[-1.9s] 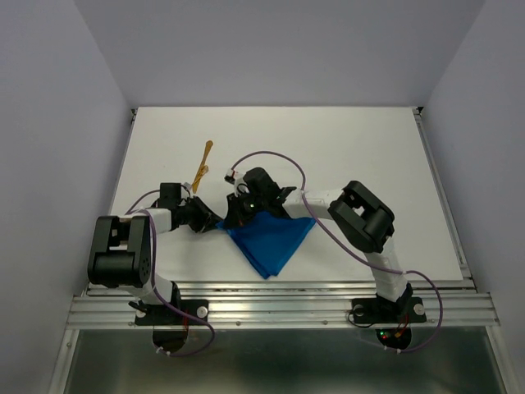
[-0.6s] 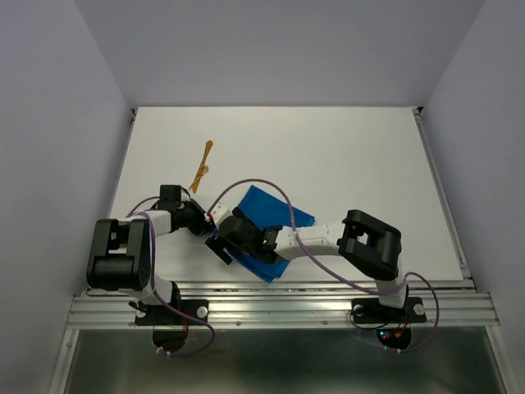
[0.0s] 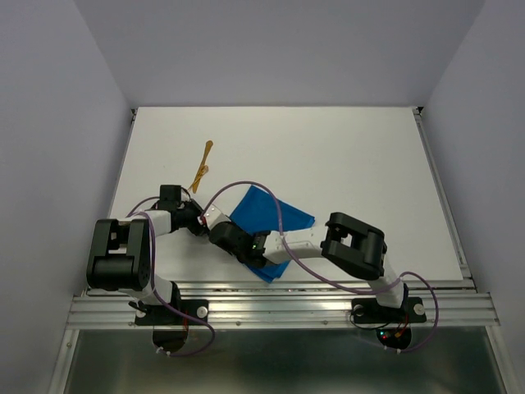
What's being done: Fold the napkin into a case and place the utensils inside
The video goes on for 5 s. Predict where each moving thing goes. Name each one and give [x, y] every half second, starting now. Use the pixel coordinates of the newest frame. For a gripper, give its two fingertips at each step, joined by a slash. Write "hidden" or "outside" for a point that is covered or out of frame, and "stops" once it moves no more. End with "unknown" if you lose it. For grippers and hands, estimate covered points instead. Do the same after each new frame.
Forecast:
blue cloth napkin: [265, 231] [266, 231] [265, 226] [266, 225] [266, 225] [266, 223] stops
robot's left gripper: [222, 224]/[222, 224] [219, 224]/[222, 220] [214, 219]/[220, 211] [212, 221]/[218, 213] [211, 217]/[211, 217] [221, 227]/[221, 227] [223, 222]/[223, 222] [226, 218]/[226, 218] stops
robot's right gripper: [226, 235]/[230, 230] [226, 230]/[226, 230] [225, 226]/[225, 226] [226, 229]/[226, 229] [228, 236]/[228, 236] [229, 236]/[229, 236] [230, 236]/[230, 236] [228, 233]/[234, 233] [241, 229]/[255, 224] [269, 245]/[287, 238] [267, 253]/[284, 242]

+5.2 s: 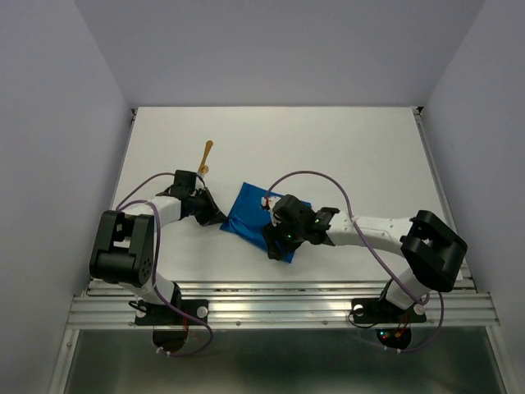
blue cloth napkin: [267, 221] [267, 218] [267, 215] [268, 212] [269, 208] [271, 205] [274, 204] [276, 203] [277, 205] [279, 206] [277, 209]
robot's left gripper: [227, 219]/[227, 219] [227, 217]/[227, 217] [226, 212]/[226, 212] [226, 206]/[226, 206] [226, 197]/[226, 197] [226, 197]/[226, 197] [240, 202]/[240, 202] [245, 208]/[245, 208] [246, 205]/[246, 205] [248, 201]/[248, 201] [255, 197]/[255, 197]
robot's right gripper: [268, 256]/[280, 248] [275, 247]/[275, 247] [272, 238]/[272, 238] [277, 234]/[277, 234] [279, 225]/[279, 225] [280, 219]/[280, 219] [286, 223]/[286, 223] [291, 218]/[299, 219] [298, 189]/[312, 189] [307, 195]/[315, 195] [302, 222]/[303, 222]

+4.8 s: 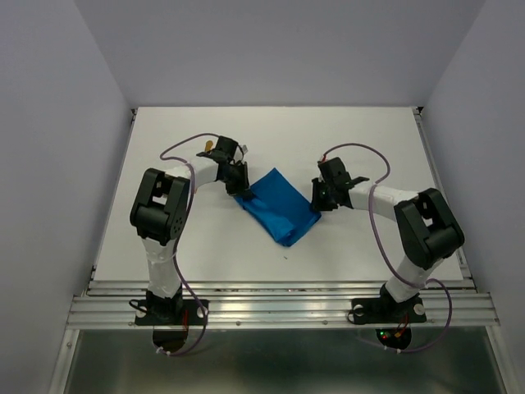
blue cloth napkin: [280, 207] [273, 212] [266, 216] stops
robot's left gripper: [253, 197]/[253, 197] [255, 198]/[255, 198] [253, 199]/[253, 199] [248, 190]/[248, 190] [240, 178]/[253, 177] [243, 186]/[255, 186] [243, 189]/[252, 190] [247, 191]/[247, 191] [250, 192]/[250, 192] [254, 192]/[254, 192] [256, 193]/[256, 193]
robot's right gripper: [309, 210]/[311, 210] [292, 231]/[295, 232] [286, 209]/[300, 211] [278, 191]/[290, 192] [280, 191]/[285, 192] stops

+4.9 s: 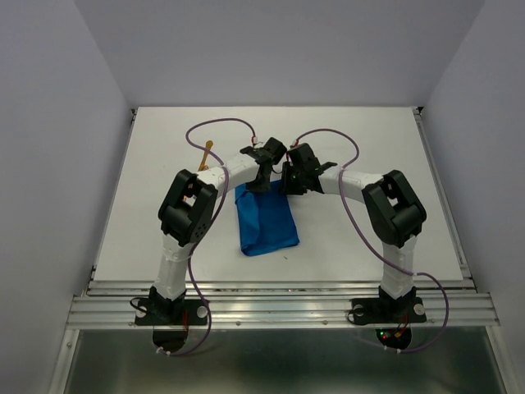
robot's left gripper: [256, 193]/[256, 193] [257, 193]/[257, 193] [258, 193]/[258, 193] [259, 194]/[259, 194] [260, 193]/[260, 193] [262, 193]/[262, 193] [267, 196]/[267, 196] stops
robot's right gripper: [279, 192]/[285, 192] [279, 192]/[285, 192] [279, 192]/[285, 192] [278, 192]/[284, 192] [278, 191]/[283, 192] [277, 191]/[284, 192] [284, 189]/[299, 191] [288, 218]/[288, 218] [260, 229]/[260, 229] [254, 228]/[267, 231] [256, 238]/[265, 240]

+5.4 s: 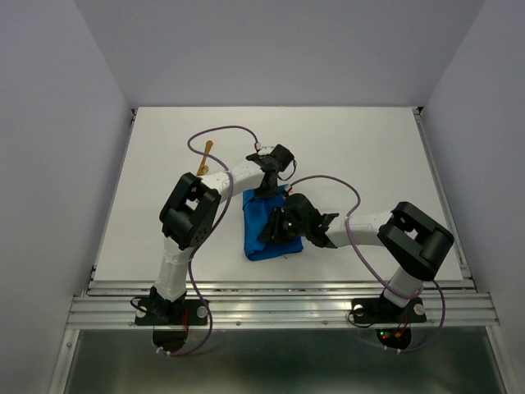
robot's left gripper: [265, 198]/[265, 198] [265, 197]/[267, 197] [266, 181]/[273, 180] [252, 204]/[252, 204] [251, 242]/[251, 242] [255, 249]/[255, 249] [254, 249]/[254, 249] [252, 254]/[252, 254] [253, 247]/[253, 247] [252, 258]/[252, 258] [248, 229]/[248, 229]

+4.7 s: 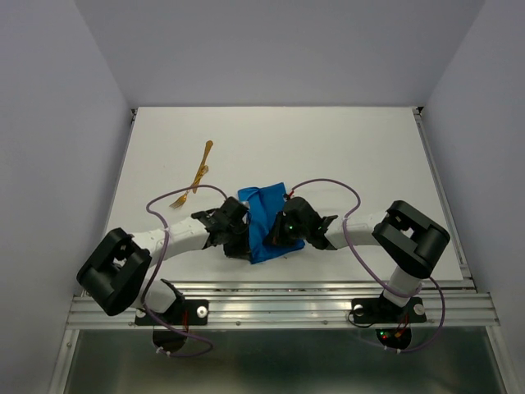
robot's left gripper: [251, 257]/[251, 257] [241, 215]/[241, 215] [241, 214]/[241, 214] [240, 211]/[240, 211] [249, 218]/[249, 218] [252, 197]/[252, 197] [247, 189]/[247, 189] [253, 192]/[253, 192] [256, 193]/[256, 193] [257, 193]/[257, 193] [257, 188]/[257, 188]
robot's right gripper: [263, 242]/[263, 242] [263, 241]/[263, 241] [263, 241]/[263, 241] [263, 241]/[263, 241] [263, 241]/[263, 241] [264, 241]/[264, 241] [264, 241]/[264, 241] [264, 241]/[264, 241] [266, 219]/[280, 220] [290, 205]/[302, 206] [291, 207]/[301, 207]

